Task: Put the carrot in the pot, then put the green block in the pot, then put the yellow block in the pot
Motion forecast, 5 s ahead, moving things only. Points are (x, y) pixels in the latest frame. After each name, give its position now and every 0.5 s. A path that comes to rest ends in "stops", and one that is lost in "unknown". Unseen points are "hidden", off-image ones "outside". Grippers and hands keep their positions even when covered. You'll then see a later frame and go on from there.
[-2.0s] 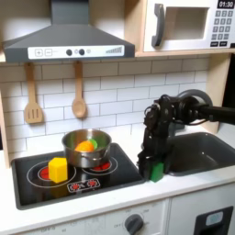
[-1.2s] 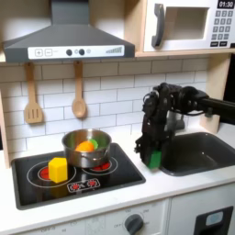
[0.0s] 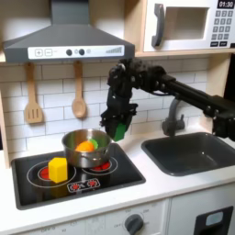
green block: (118, 131) (108, 136) (105, 140) (101, 138) (96, 140) (95, 143) (95, 149) (95, 149) (94, 149) stops
gripper: (116, 128) (105, 134) (101, 136) (97, 134) (94, 135) (92, 138) (92, 139) (94, 141) (98, 140) (101, 139) (108, 136)

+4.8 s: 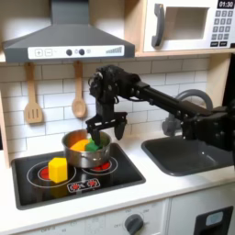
green block: (93, 149) (93, 149) (93, 149) (93, 149) (93, 149) (93, 149) (95, 149) (96, 149) (99, 150) (103, 151) (108, 151)
steel pot: (87, 148) (87, 148) (87, 148) (87, 148) (87, 148) (87, 148) (88, 149) (89, 149) (91, 151) (95, 153) (100, 153)
orange toy carrot: (82, 146) (82, 146) (82, 146) (82, 146) (82, 146) (82, 146) (83, 147) (83, 147) (84, 149) (88, 150) (92, 151)
gripper: (107, 137) (108, 139) (108, 141) (110, 143) (110, 143) (112, 142) (117, 143) (117, 141) (116, 144) (117, 145) (121, 145)

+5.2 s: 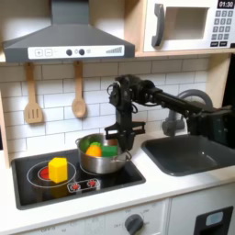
gripper: (126, 144) (130, 144) (128, 131) (114, 132) (103, 140) (86, 147) (72, 155) (72, 155) (62, 162) (66, 172) (65, 175)

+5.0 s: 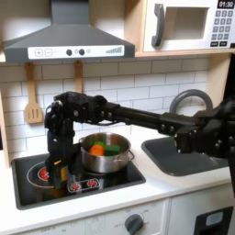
gripper: (65, 175) (63, 175) (64, 175) (64, 174) (63, 173) (65, 170) (63, 164) (61, 163) (56, 161) (56, 166) (58, 172)

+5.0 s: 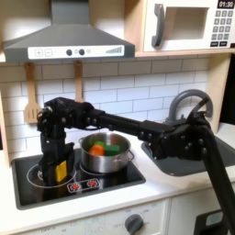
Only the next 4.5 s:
yellow block: (58, 170) (57, 170) (58, 166) (61, 157) (69, 144) (89, 140) (98, 142) (101, 145) (105, 147) (108, 149)
gripper: (58, 172) (58, 173) (59, 170) (62, 162) (71, 147) (92, 144) (101, 143) (103, 143) (103, 143) (105, 142)

